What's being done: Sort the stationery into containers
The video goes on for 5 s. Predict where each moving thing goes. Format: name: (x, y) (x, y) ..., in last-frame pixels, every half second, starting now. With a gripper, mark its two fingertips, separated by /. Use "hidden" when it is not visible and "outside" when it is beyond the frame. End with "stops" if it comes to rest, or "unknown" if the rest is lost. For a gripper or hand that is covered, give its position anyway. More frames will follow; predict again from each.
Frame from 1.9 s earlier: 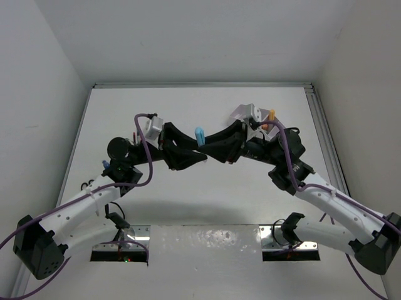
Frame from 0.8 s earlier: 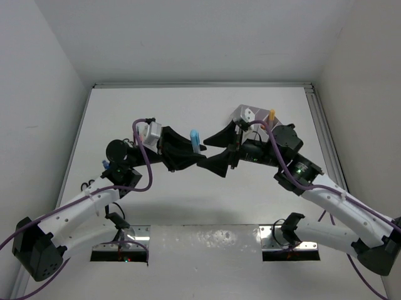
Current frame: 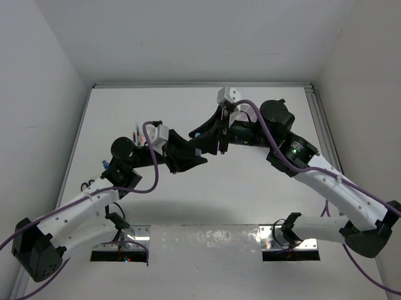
blue highlighter: (198, 146) (206, 151) (206, 152) (198, 148) (206, 146) hidden (279, 107) (270, 110) (272, 113) hidden hidden
robot's left gripper: (207, 152)/(207, 159) (210, 156)/(210, 162) (210, 160)/(209, 165) (205, 153)/(205, 160) (203, 135)/(205, 163) (185, 129)/(200, 150) (179, 129)/(197, 148) (178, 128)/(196, 145) stops
robot's right gripper: (187, 140)/(189, 134) (196, 147)/(198, 141) (196, 149)/(198, 143) (187, 151)/(190, 144) (196, 144)/(199, 139) (261, 111)/(267, 110) (272, 109)/(276, 108) (265, 110)/(268, 108) (267, 112)/(270, 110) (266, 116)/(272, 113) (264, 117)/(278, 109)

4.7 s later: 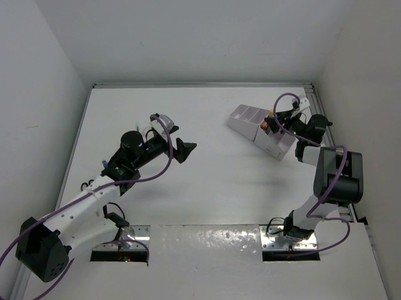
clear tape roll: (148, 132) hidden hidden hidden hidden (148, 132) (148, 132) (152, 129) (214, 84) hidden hidden
robot's left gripper: (179, 127)/(196, 143) (179, 126)/(196, 142) (167, 126)/(179, 136) (153, 135)/(158, 137) (139, 131)/(146, 132) (139, 123)/(144, 123) (142, 133)/(146, 133) (148, 129)/(150, 129) (207, 80)/(209, 81) (227, 103)/(228, 104) (236, 101)/(238, 102)
robot's right gripper: (265, 118)/(274, 113) (255, 111)/(274, 102) (238, 131)/(248, 128) (232, 141)/(244, 138) (226, 148)/(239, 143) (217, 147)/(229, 142) (218, 148)/(230, 142) (224, 144)/(237, 137) (252, 142)/(267, 140) (274, 151)/(288, 154) (276, 156)/(290, 158)

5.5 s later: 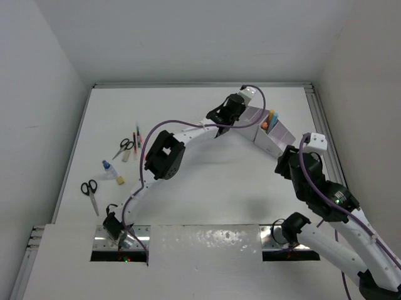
blue-capped glue bottle: (110, 169) (110, 169) (110, 169) (110, 169) (110, 169) (110, 169) (110, 169) (110, 169) (119, 132) (150, 97) hidden
robot's left gripper: (234, 105)/(235, 106) (234, 103)/(242, 109) (234, 85)/(248, 95) (107, 80)/(134, 89) (77, 156)/(102, 162) (92, 162)/(112, 170) (100, 164)/(116, 171) (105, 166)/(114, 170) (106, 155)/(112, 157) (189, 87)/(194, 92) (243, 106)/(247, 111)
robot's right gripper: (280, 158)/(294, 161) (280, 158)/(294, 161) (267, 155)/(283, 156) (229, 156)/(244, 151) (213, 156)/(227, 148) (220, 163)/(234, 156) (222, 163)/(237, 156) (227, 162)/(242, 154) (233, 159)/(249, 151) (260, 154)/(279, 152) (277, 168)/(298, 170)

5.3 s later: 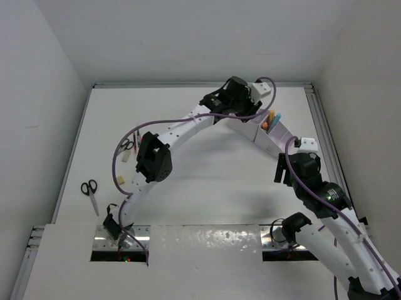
small black scissors: (123, 148) (123, 148) (123, 148) (123, 148) (123, 148) (123, 148) (123, 148) (123, 148) (123, 147) (119, 141) (149, 113)
robot's left gripper: (251, 111)/(254, 116) (255, 116)/(258, 122) (253, 111)/(261, 123) (255, 98)/(269, 115) (162, 77)/(170, 81) (118, 129)/(125, 132) (117, 135)/(122, 138) (119, 141)/(123, 143) (120, 141)/(121, 141) (115, 135)/(116, 135) (143, 105)/(144, 105)
robot's right gripper: (279, 170)/(300, 172) (278, 174)/(299, 175) (276, 173)/(298, 175) (273, 173)/(294, 174) (255, 164)/(266, 162) (241, 164)/(254, 160) (242, 165)/(255, 162) (246, 165)/(260, 163) (250, 164)/(264, 162) (252, 163)/(266, 161) (218, 135)/(234, 130)

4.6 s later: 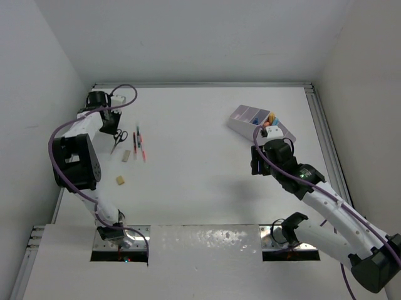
small black scissors: (118, 139) (155, 109) (175, 114) (188, 116) hidden hidden (249, 117) hidden hidden hidden hidden
large black scissors: hidden hidden hidden hidden (91, 195) (91, 195) (91, 195) (91, 195) (91, 195) (88, 188) (96, 170)
robot's left gripper: (114, 133)/(116, 133) (153, 98)/(154, 99) (182, 104)/(183, 105) (186, 106)/(187, 107) (139, 75)/(163, 85) (100, 121)/(125, 124) (87, 144)/(105, 144) (70, 181)/(80, 179) (76, 189)/(84, 187) (80, 190)/(81, 189) (72, 129)/(73, 129)
robot's right gripper: (252, 163)/(266, 161) (208, 124)/(223, 119) (184, 112)/(195, 108) (188, 110)/(189, 110) (232, 102)/(233, 102) (256, 101)/(257, 101) (249, 105)/(260, 108) (230, 92)/(243, 92) (220, 104)/(232, 103) (223, 103)/(236, 101) (196, 114)/(208, 108)

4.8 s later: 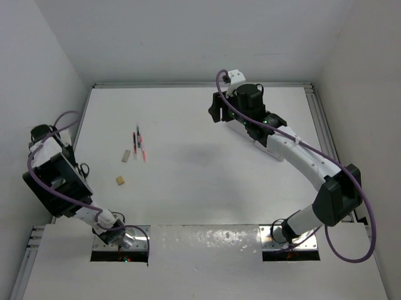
large black scissors: (83, 178) (117, 155) (150, 133) (172, 120) (201, 110) hidden hidden hidden hidden hidden hidden
robot's left gripper: (74, 172)/(75, 172) (128, 103)/(129, 103) (163, 106)/(164, 107) (165, 108)/(166, 109) (146, 99)/(167, 111) (118, 121)/(141, 128) (113, 119)/(137, 126) (119, 136)/(124, 138) (121, 152)/(130, 155) (123, 161)/(125, 161) (131, 116)/(135, 118)
robot's right gripper: (210, 109)/(224, 105) (177, 110)/(191, 102) (167, 110)/(179, 102) (168, 116)/(169, 116) (204, 103)/(205, 103) (260, 90)/(262, 91) (255, 99)/(265, 104) (248, 88)/(258, 90) (226, 119)/(237, 117) (231, 120)/(243, 118) (225, 129)/(240, 124)

